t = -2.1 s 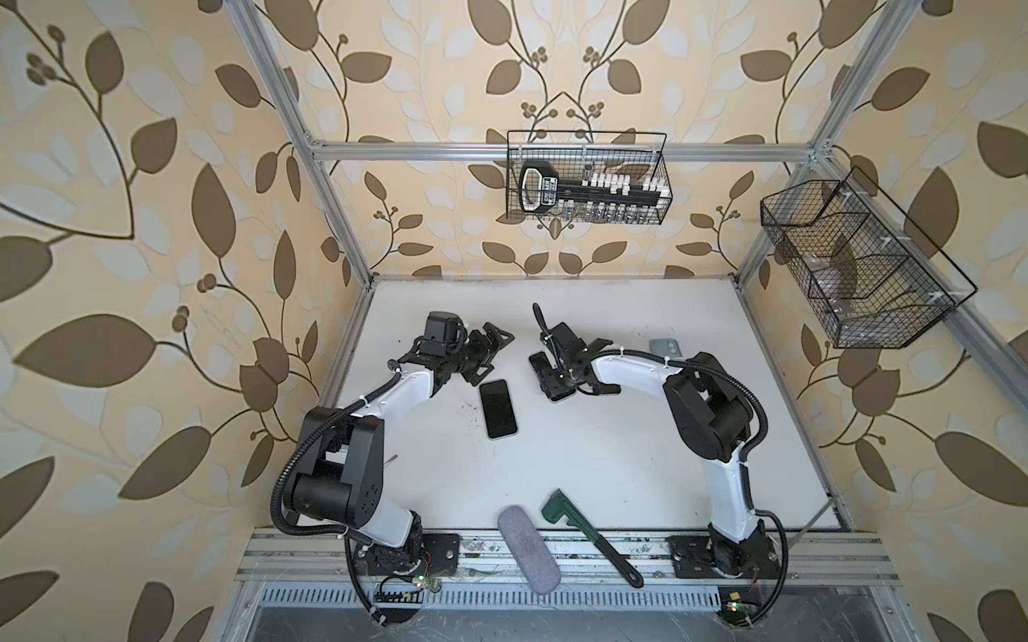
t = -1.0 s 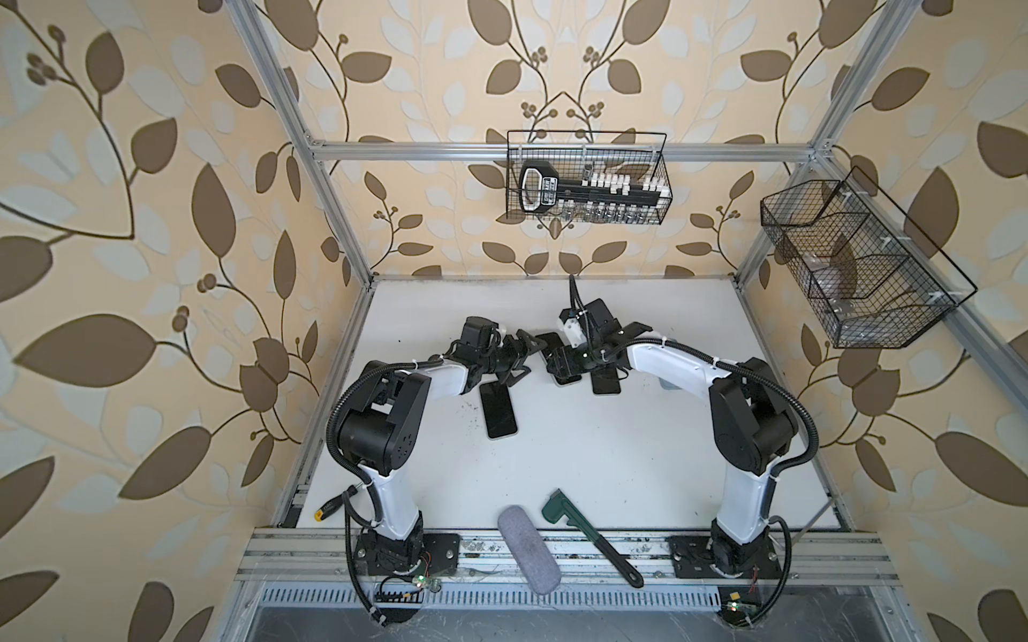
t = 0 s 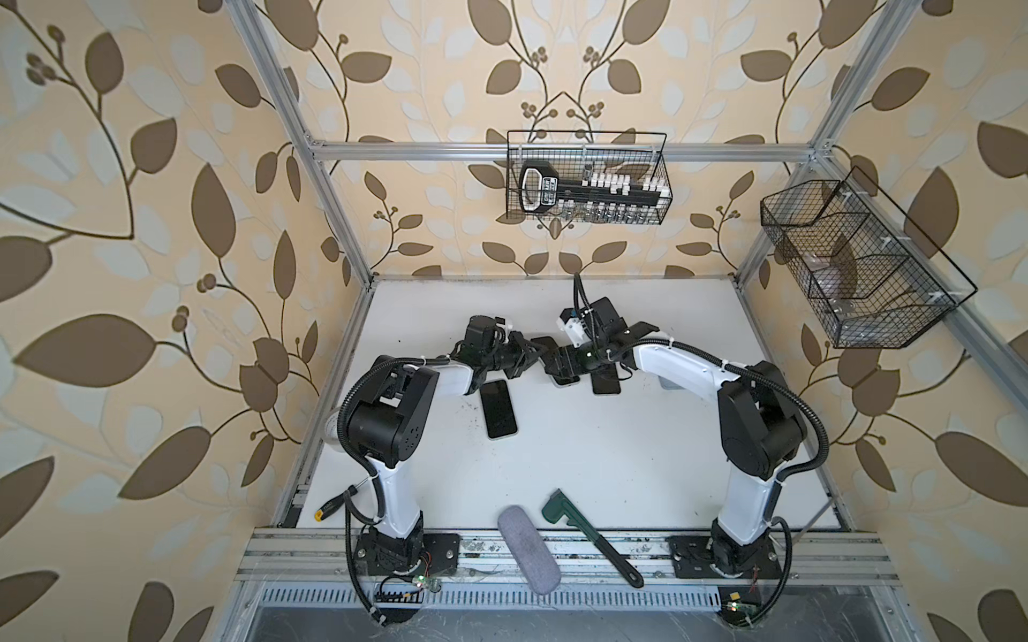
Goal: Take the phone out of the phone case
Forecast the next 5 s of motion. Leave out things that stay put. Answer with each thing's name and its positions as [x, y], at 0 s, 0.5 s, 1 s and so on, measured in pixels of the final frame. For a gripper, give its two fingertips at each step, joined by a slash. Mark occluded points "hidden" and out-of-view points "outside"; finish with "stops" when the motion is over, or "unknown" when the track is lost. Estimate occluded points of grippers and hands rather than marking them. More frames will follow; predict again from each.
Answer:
black phone in case: [556, 361] [553, 346] [563, 332] [570, 326] stops
robot's left gripper: [546, 352]/[547, 350] [546, 347]/[547, 345] [544, 322]/[545, 320] [558, 318]/[559, 316] stops
robot's right gripper: [548, 369]/[568, 365] [554, 353]/[581, 348] [597, 340]/[613, 343] [594, 361]/[599, 365] [584, 361]/[588, 366] [579, 356]/[580, 360] stops

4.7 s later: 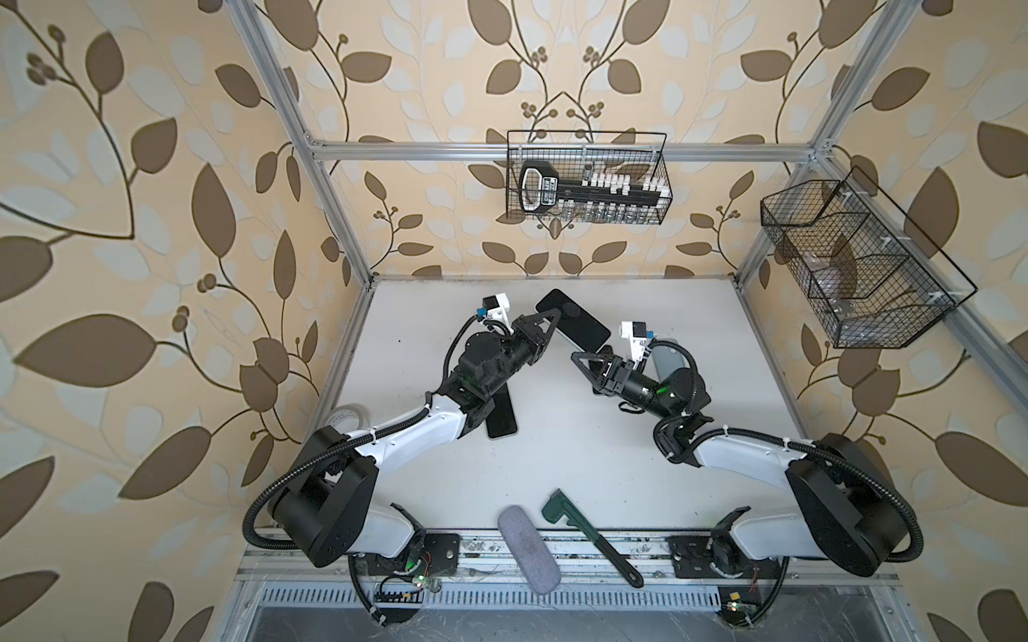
black phone in case: [573, 321] [575, 326] [577, 329] [578, 330] [580, 333] [571, 313] [558, 312] [557, 320] [559, 328] [561, 336] [561, 337]
robot's left gripper: [557, 314]/[558, 312] [558, 319]/[558, 317] [559, 320]/[559, 318] [561, 321]/[561, 319] [562, 323]/[562, 321] [560, 305]/[561, 302] [545, 293]/[546, 291] [548, 321]/[550, 321] stops
robot's right gripper: [574, 355]/[573, 356] [576, 360]/[576, 360] [577, 363]/[577, 362] [578, 365]/[578, 364] [579, 367]/[579, 366] [582, 380]/[591, 366] [597, 372]/[609, 353] [594, 377]/[604, 360] [585, 387]/[595, 369] [580, 391]/[590, 374] [578, 379]/[581, 366]

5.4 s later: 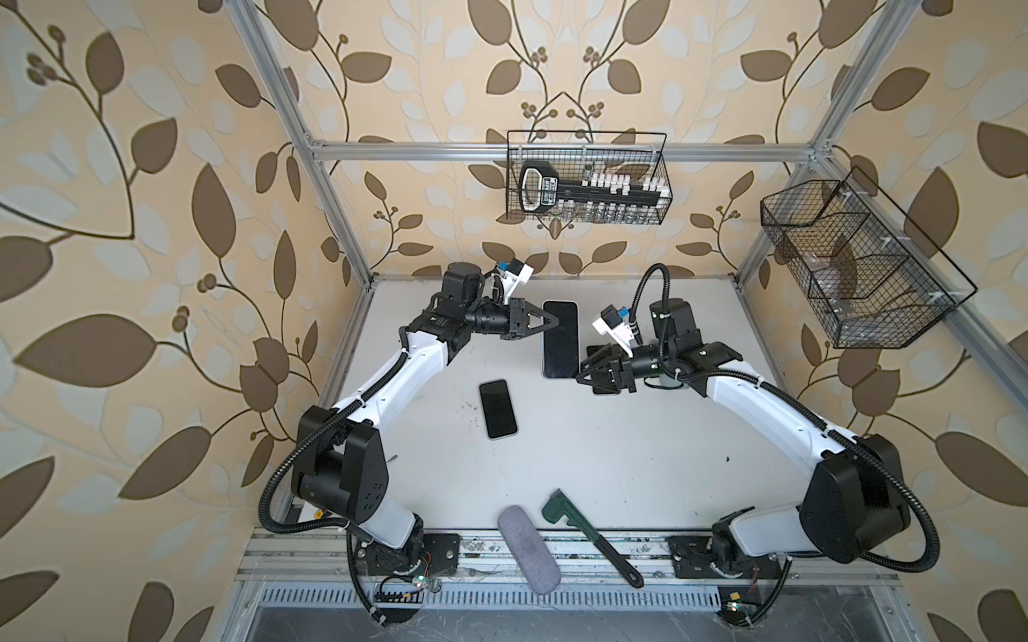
black phone in case: [561, 340] [564, 340] [565, 337] [572, 335] [582, 344] stops
robot's left gripper: [557, 323]/[558, 322] [560, 322]/[561, 321] [561, 320]/[562, 319] [568, 318]/[569, 317] [581, 325]/[582, 324] stops
robot's right gripper: [577, 378]/[578, 369] [577, 380]/[577, 374] [578, 379]/[578, 376] [581, 382]/[580, 379] [587, 392]/[585, 378] [592, 402]/[586, 384] [586, 394]/[582, 385] stops

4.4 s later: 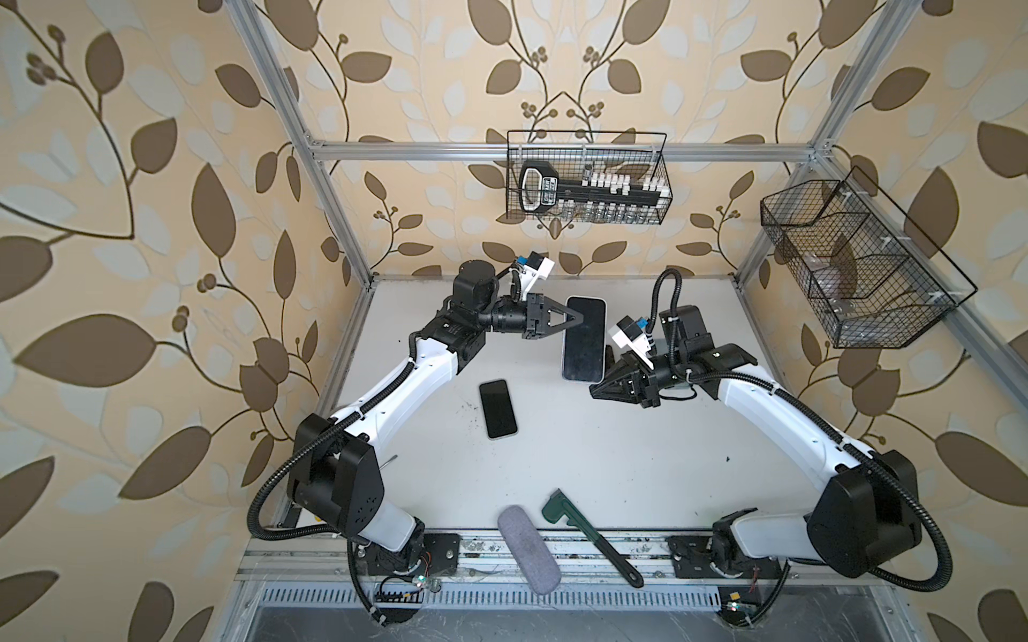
black phone in case: [585, 339] [585, 339] [585, 339] [585, 339] [585, 339] [584, 339] [584, 338] [583, 336] [577, 323] [554, 324] [537, 327]
robot's left gripper: [582, 321]/[583, 320] [583, 321]/[584, 320] [582, 322]/[583, 321] [583, 319]/[584, 319] [586, 319]/[587, 319] [586, 320]/[586, 320] [587, 317]/[588, 318] [586, 317]/[587, 317] [573, 302]/[574, 301] [544, 308]/[546, 306] [524, 316]/[525, 314]
robot's right gripper: [593, 393]/[591, 390] [593, 394]/[590, 387] [591, 385]/[588, 378] [590, 385]/[589, 381] [587, 386]/[586, 383] [582, 387]/[582, 383] [581, 384]/[582, 379] [585, 375]/[586, 372] [592, 374]/[598, 360] [590, 362]/[604, 346] [597, 351]/[618, 341]

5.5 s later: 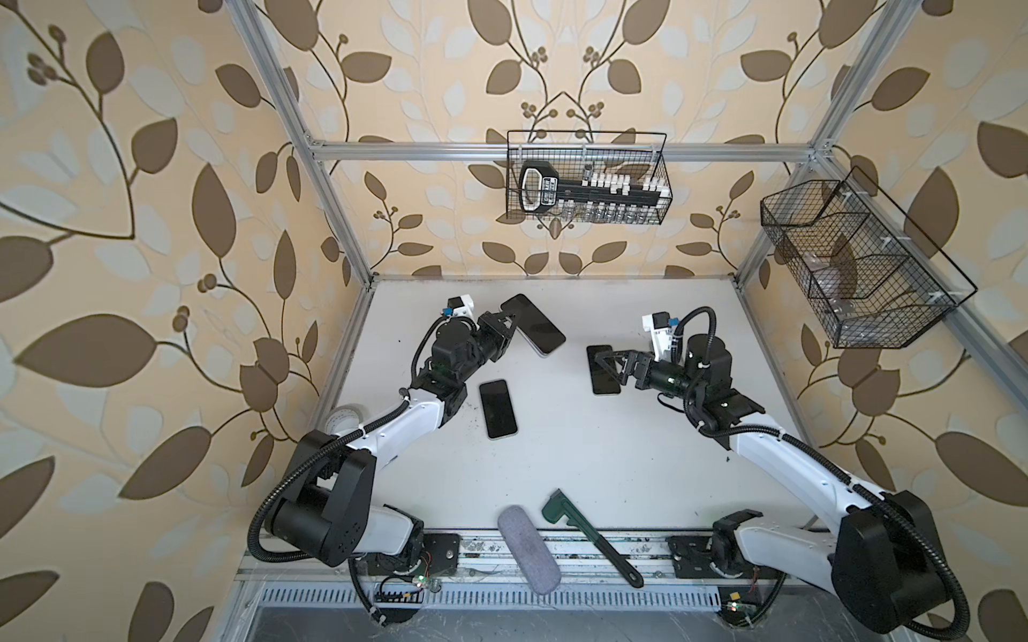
black phone in case: [533, 324] [548, 324] [557, 325] [561, 325] [562, 324] stops
robot's left gripper: [519, 314]/[519, 312] [538, 311]/[539, 309] [541, 315]/[541, 313] [545, 317]/[545, 315] [545, 316]/[545, 314] [545, 315]/[545, 313] stops
robot's right gripper: [597, 356]/[615, 357] [590, 356]/[606, 362] [590, 354]/[604, 361] [590, 351]/[603, 360] [593, 353]/[606, 364] [597, 348]/[608, 357] [597, 347]/[607, 356] [594, 348]/[603, 357] [591, 345]/[596, 354] [591, 341]/[591, 350] [588, 342]/[588, 349]

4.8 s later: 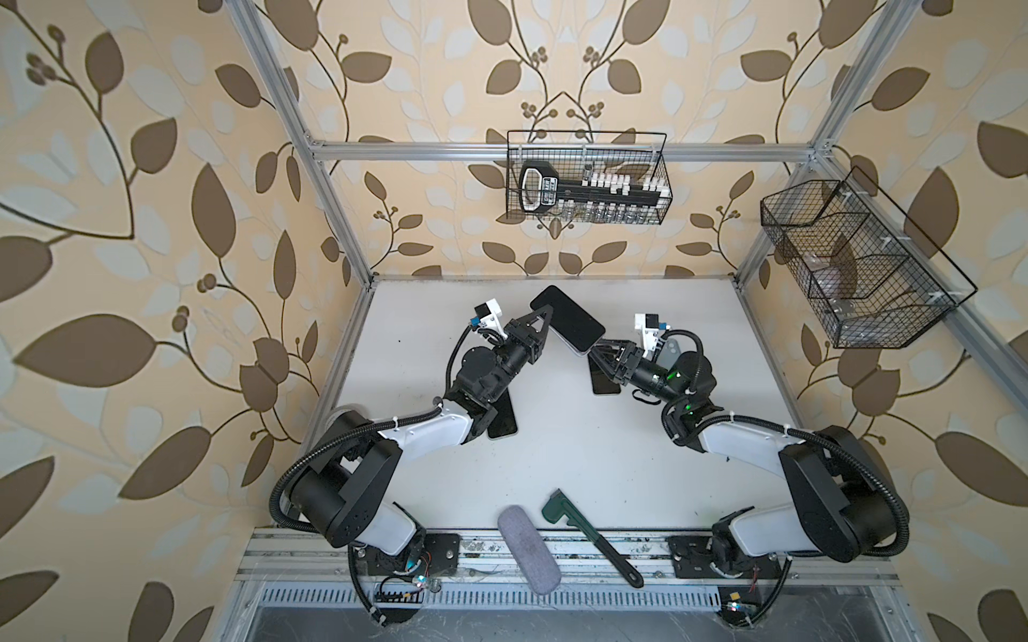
robot's left gripper: [552, 311]/[552, 309] [552, 311]/[552, 309] [553, 311]/[553, 309] [554, 312]/[554, 310] [556, 317]/[556, 310] [557, 321]/[558, 307] [560, 329]/[562, 306] [578, 348]/[582, 321] stops

